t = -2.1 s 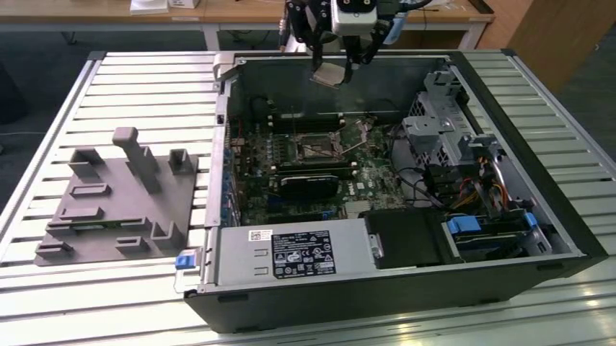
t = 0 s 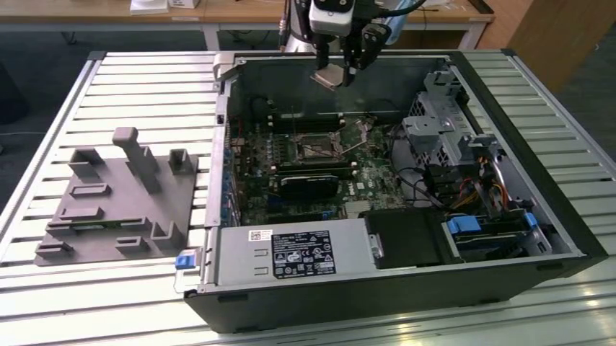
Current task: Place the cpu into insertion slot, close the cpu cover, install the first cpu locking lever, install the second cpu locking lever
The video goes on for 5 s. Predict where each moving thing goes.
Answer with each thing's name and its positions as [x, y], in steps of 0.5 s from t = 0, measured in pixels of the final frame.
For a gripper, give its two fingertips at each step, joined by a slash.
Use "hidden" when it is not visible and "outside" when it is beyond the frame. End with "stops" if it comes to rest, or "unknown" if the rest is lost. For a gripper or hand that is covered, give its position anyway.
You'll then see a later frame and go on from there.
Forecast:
gripper: [345, 92]/[323, 78] [345, 93]/[324, 78] [345, 94]/[326, 78] [345, 95]/[327, 79] [344, 96]/[329, 79] [344, 97]/[330, 80] [343, 98]/[332, 81] [342, 100]/[333, 81] stops

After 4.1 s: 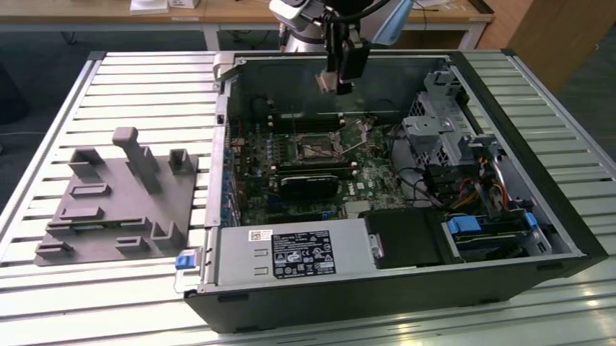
silver CPU chip: [330, 82] [330, 83] [330, 84] [330, 86] [330, 88] [330, 89] [330, 91] [330, 92] [330, 93] stops
gripper: [342, 101]/[334, 83] [342, 102]/[334, 84] [341, 104]/[334, 85] [341, 105]/[333, 87] [341, 107]/[333, 89] [341, 109]/[333, 90] [341, 110]/[333, 92] [341, 111]/[333, 93] [341, 112]/[333, 94] stops

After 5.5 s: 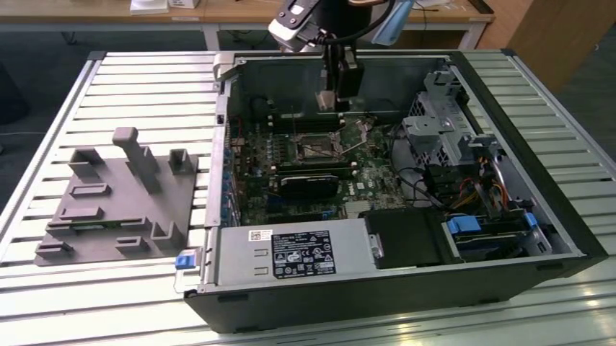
silver CPU chip: [329, 100] [328, 103] [328, 105] [328, 108] [328, 109] [327, 111] [327, 113] [327, 115] [327, 117] stops
gripper: [340, 118]/[333, 101] [339, 121]/[333, 103] [339, 123]/[332, 105] [339, 125]/[332, 107] [338, 127]/[332, 110] [338, 129]/[332, 111] [338, 131]/[332, 113] [338, 133]/[331, 115] [337, 134]/[331, 117] stops

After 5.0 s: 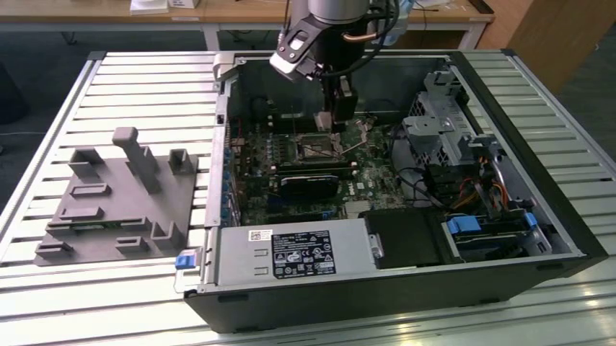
silver CPU chip: [326, 121] [326, 123] [326, 124] [324, 124] [323, 127] [322, 129] [321, 132] [320, 133] [318, 135] stops
gripper: [337, 138]/[331, 120] [336, 141]/[330, 123] [335, 141]/[329, 124] [333, 140]/[328, 123] [332, 142]/[327, 125] [331, 144]/[326, 128] [331, 147]/[325, 131] [330, 148]/[325, 132] [326, 150]/[322, 134] stops

